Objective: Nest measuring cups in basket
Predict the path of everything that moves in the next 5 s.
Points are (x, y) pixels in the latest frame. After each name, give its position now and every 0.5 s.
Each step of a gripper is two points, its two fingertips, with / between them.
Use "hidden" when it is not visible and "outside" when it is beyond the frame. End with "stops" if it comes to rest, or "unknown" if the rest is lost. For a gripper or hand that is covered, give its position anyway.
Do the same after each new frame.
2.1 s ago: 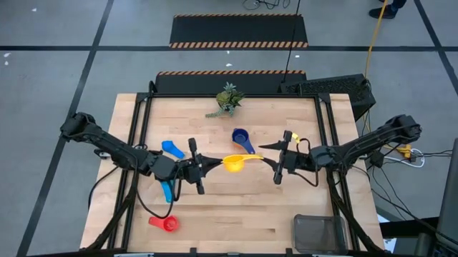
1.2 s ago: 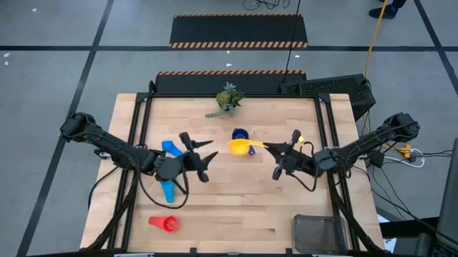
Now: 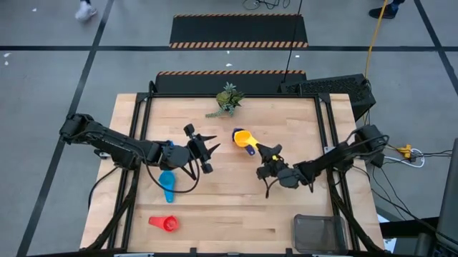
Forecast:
robot's right gripper: (256, 144)/(256, 144) (253, 140)/(253, 140) (253, 139)/(253, 139) (252, 140)/(252, 140) (251, 144)/(252, 140) (250, 147)/(251, 142) (248, 152)/(249, 147) (253, 142)/(256, 137) (250, 157)/(259, 146) (246, 156)/(255, 145) (244, 154)/(251, 145)

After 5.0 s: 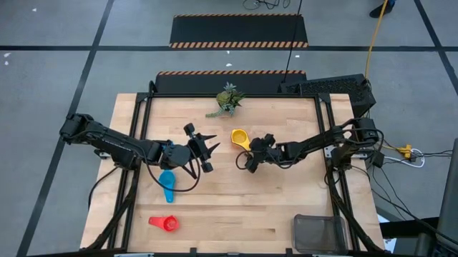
light blue measuring cup: (167, 185) (167, 185) (167, 185) (167, 185) (167, 185) (167, 185) (167, 185) (167, 184) (168, 184) (177, 177) (185, 169)
robot's left gripper: (217, 136)/(220, 142) (217, 136)/(220, 142) (213, 138)/(216, 145) (207, 161)/(208, 168) (196, 182)/(196, 190) (180, 186)/(178, 197) (164, 183)/(161, 195) (162, 181)/(159, 190) (164, 181)/(162, 187) (165, 182)/(165, 182) (177, 174)/(177, 174)
robot's right gripper: (244, 154)/(251, 145) (246, 151)/(249, 147) (244, 153)/(252, 143) (250, 154)/(256, 141) (253, 161)/(258, 147) (255, 182)/(257, 167) (253, 189)/(254, 174) (253, 189)/(253, 174) (253, 189)/(253, 174) (253, 189)/(253, 174) (246, 191)/(247, 174)

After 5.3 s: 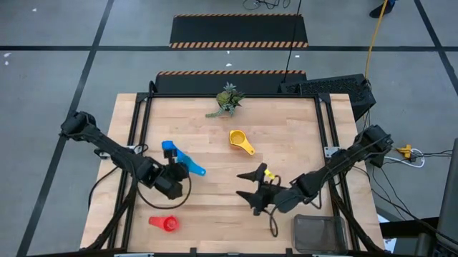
light blue measuring cup: (190, 166) (207, 165) (213, 164) (215, 164) (215, 163) (215, 163) (216, 161) (220, 154) (228, 148) (235, 147) (237, 142)
robot's left gripper: (187, 170)/(187, 170) (208, 169)/(208, 170) (210, 170)/(210, 171) (211, 170)/(211, 171) (212, 169)/(212, 169) (212, 169)/(212, 169) (212, 167)/(212, 170) (212, 159)/(214, 168) (209, 155)/(212, 164) stops
robot's right gripper: (236, 191)/(238, 176) (234, 177)/(234, 169) (230, 172)/(227, 171) (226, 168)/(223, 167) (225, 168)/(224, 167) (224, 166)/(224, 166) (225, 166)/(225, 166) (231, 159)/(231, 159) (239, 152)/(239, 152) (249, 150)/(249, 150) (250, 142)/(250, 142)

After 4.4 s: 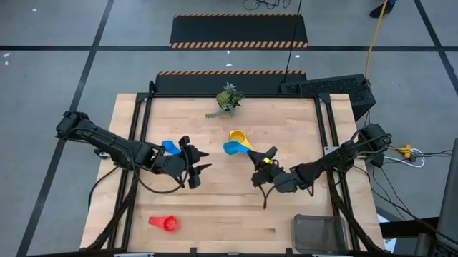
light blue measuring cup: (235, 148) (237, 143) (239, 139) stops
robot's right gripper: (248, 151)/(248, 151) (251, 142)/(251, 142) (251, 143)/(251, 143) (250, 143)/(250, 143) (250, 142)/(250, 142) (249, 143)/(249, 142) (247, 146)/(248, 143) (247, 147)/(249, 144) (248, 148)/(250, 144) (249, 151)/(251, 146) (250, 152)/(251, 147)

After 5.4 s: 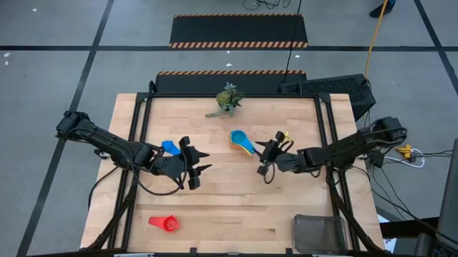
red measuring cup: (165, 223) (165, 223) (165, 223) (165, 223) (165, 223) (166, 221) (171, 215) (179, 207) (193, 189) (208, 172) (218, 156)
robot's left gripper: (210, 155)/(212, 164) (199, 163)/(201, 172) (187, 200)/(186, 211) (169, 214)/(168, 231) (157, 214)/(157, 230) (159, 213)/(160, 227) (161, 215)/(161, 223) (171, 206)/(172, 213) (192, 186)/(193, 194) (210, 171)/(213, 179) (214, 150)/(218, 157)
robot's right gripper: (252, 148)/(255, 143) (257, 171)/(259, 161) (258, 174)/(259, 163) (258, 177)/(259, 166) (258, 176)/(259, 165) (258, 176)/(259, 165) (258, 176)/(259, 165) (258, 176)/(259, 165) (242, 179)/(244, 168) (236, 173)/(240, 163) (234, 164)/(240, 152)

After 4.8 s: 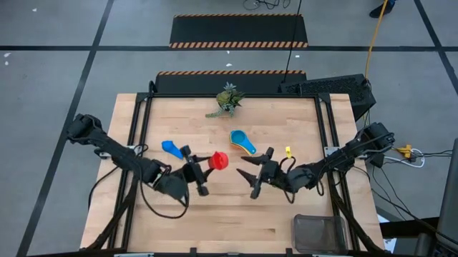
red measuring cup: (217, 161) (219, 151) (218, 147) (218, 144) (218, 143) (217, 144) (215, 146) (216, 150) (221, 162) (247, 177) (284, 172)
robot's left gripper: (214, 156)/(217, 164) (214, 145)/(218, 152) (213, 143)/(217, 150) (210, 136)/(213, 142) (209, 134)/(211, 140) (208, 135)/(210, 140) (208, 136)/(210, 141) (210, 140)/(211, 147) (214, 158)/(215, 165) (223, 178)/(223, 182) (223, 184)/(223, 184)
robot's right gripper: (236, 168)/(241, 157) (229, 158)/(235, 146) (226, 150)/(231, 142) (226, 146)/(229, 141) (226, 151)/(230, 143) (227, 149)/(229, 145) (226, 149)/(226, 149) (227, 150)/(227, 150) (233, 161)/(233, 161) (238, 167)/(238, 167) (246, 175)/(246, 175)

